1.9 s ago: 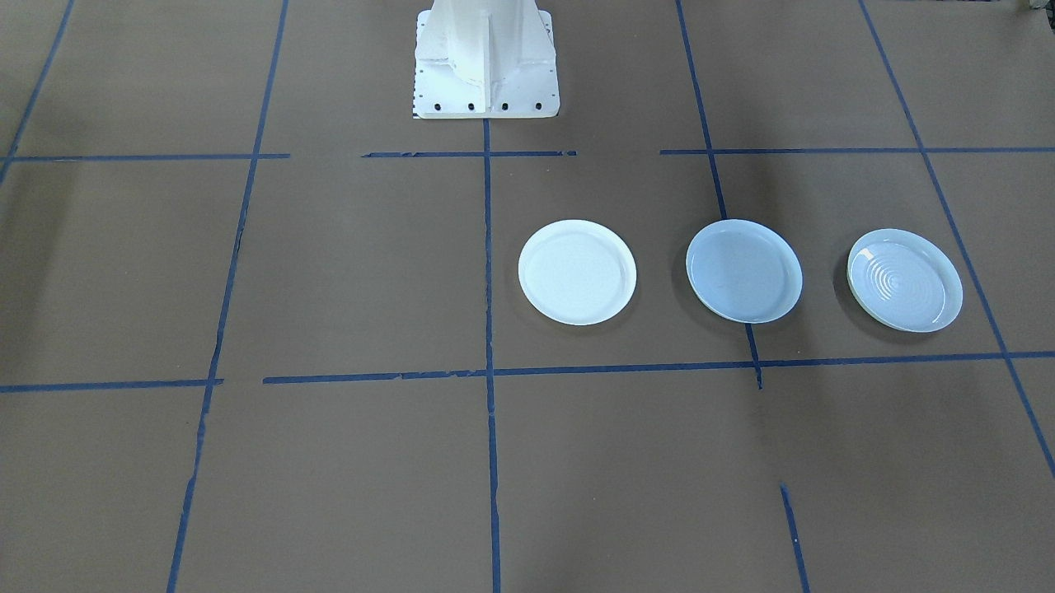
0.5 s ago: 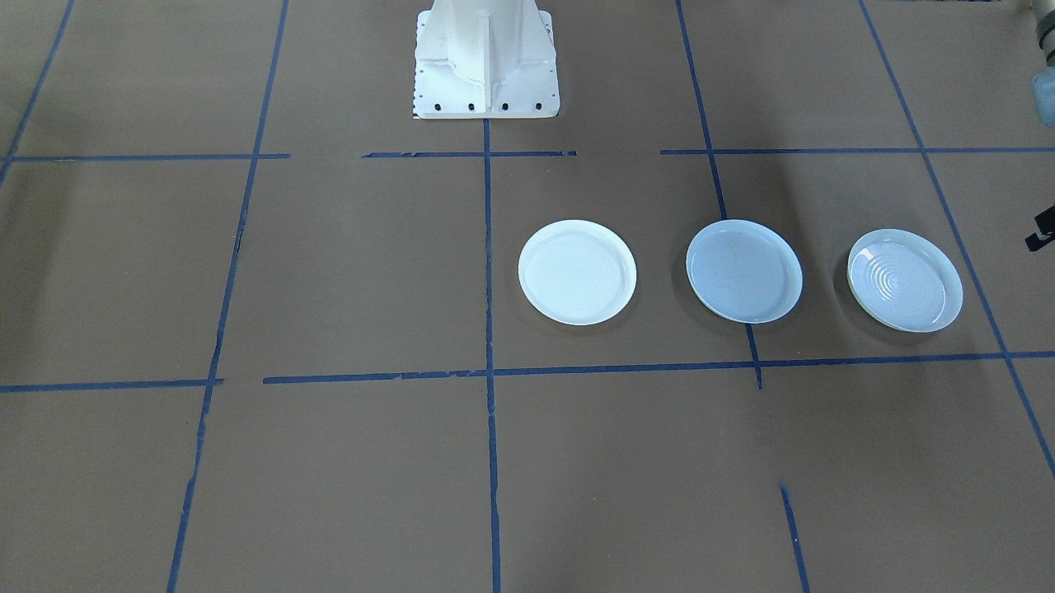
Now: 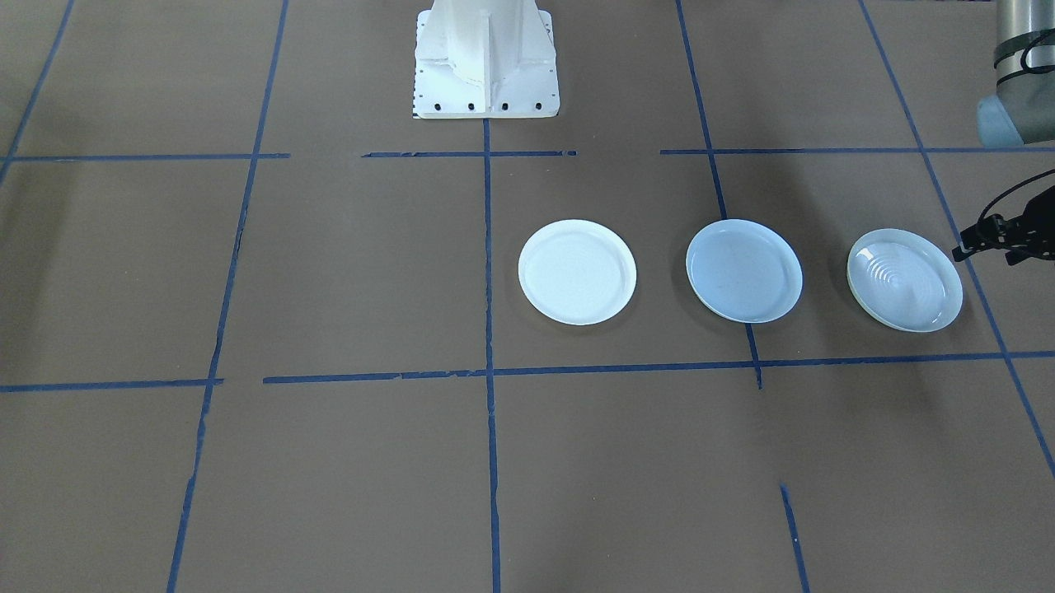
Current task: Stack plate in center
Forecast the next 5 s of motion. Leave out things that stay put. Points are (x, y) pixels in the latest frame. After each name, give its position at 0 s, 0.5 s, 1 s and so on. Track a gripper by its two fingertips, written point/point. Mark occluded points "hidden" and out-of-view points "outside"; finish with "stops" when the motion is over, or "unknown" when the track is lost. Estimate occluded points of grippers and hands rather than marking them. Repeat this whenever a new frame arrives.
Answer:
light blue plate: (905, 280) (905, 280) (905, 280) (904, 279) (899, 274) (895, 270) (879, 268) (836, 270) (792, 272) (760, 273) (752, 271)
black robot gripper: (954, 255)/(976, 260) (949, 263)/(968, 268) (943, 270)/(960, 275) (940, 274)/(954, 279) (942, 270)/(953, 274) (943, 266)/(952, 270) (931, 263)/(938, 266) (886, 261)/(893, 265) (841, 260)/(848, 263) (800, 257)/(812, 260) (766, 251)/(795, 253)

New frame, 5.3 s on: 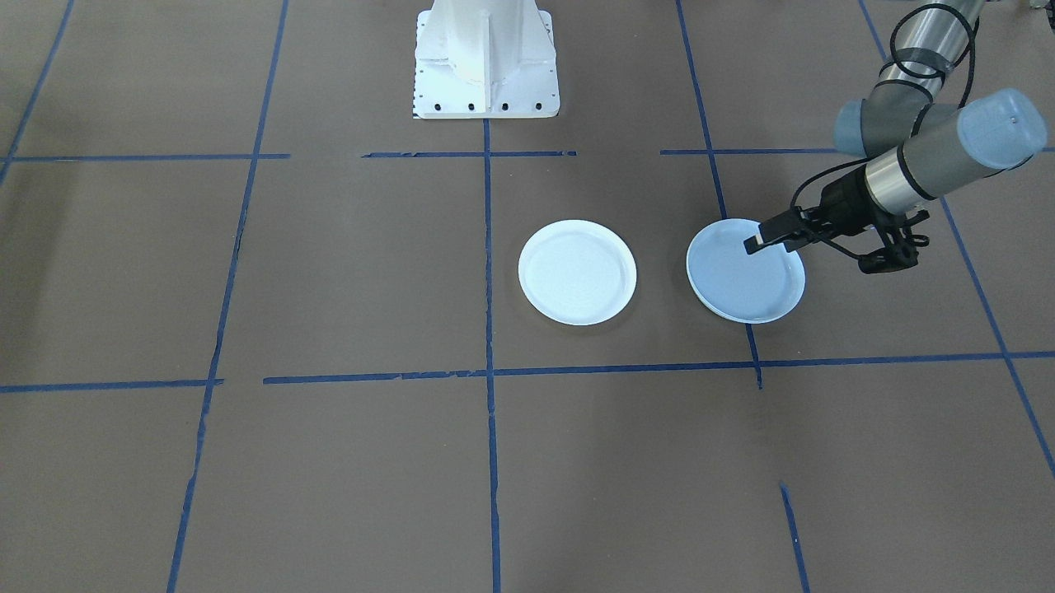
white plate: (577, 272) (577, 272) (574, 272) (571, 272) (575, 273) (604, 280) (663, 272) (729, 256) (744, 252) (758, 249) (751, 261)
black robot gripper: (747, 247)/(785, 249) (657, 276)/(677, 273) (639, 280)/(654, 278) (629, 282)/(639, 282) (626, 281)/(632, 283) (655, 269)/(662, 272) (714, 254)/(720, 258) (780, 241)/(786, 245) (794, 238)/(801, 242) (808, 235)/(816, 239) (821, 230)/(846, 232)

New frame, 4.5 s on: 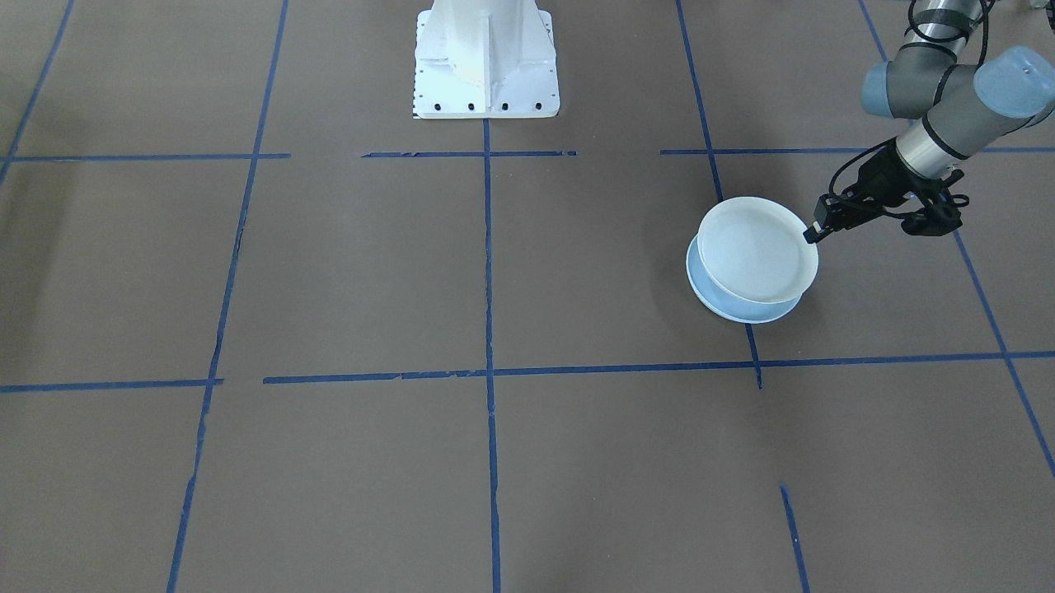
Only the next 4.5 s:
white plate: (758, 249) (751, 261) (747, 269) stops
black robot gripper: (808, 236)/(814, 239) (820, 230)/(845, 233) (859, 228)/(898, 232) (918, 229)/(964, 237) outside outside outside outside outside outside

